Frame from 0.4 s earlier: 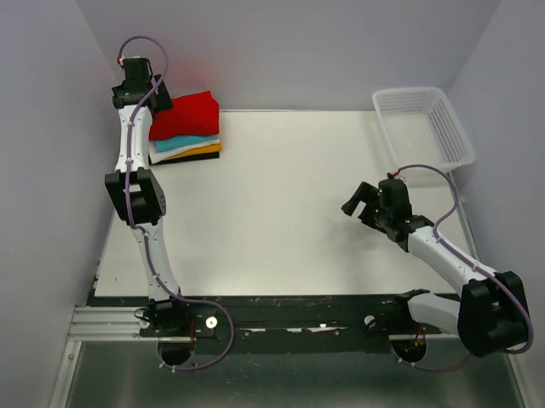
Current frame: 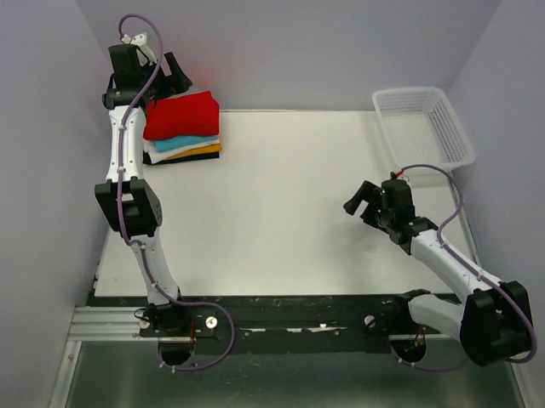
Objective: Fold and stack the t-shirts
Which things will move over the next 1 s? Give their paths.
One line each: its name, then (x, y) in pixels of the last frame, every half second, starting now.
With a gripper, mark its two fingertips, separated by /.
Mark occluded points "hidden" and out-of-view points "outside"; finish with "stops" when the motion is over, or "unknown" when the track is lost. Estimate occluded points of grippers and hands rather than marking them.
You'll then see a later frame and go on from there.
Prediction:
robot's left gripper: (163, 90)/(188, 82) (181, 130)/(198, 116) (175, 128)/(197, 114)

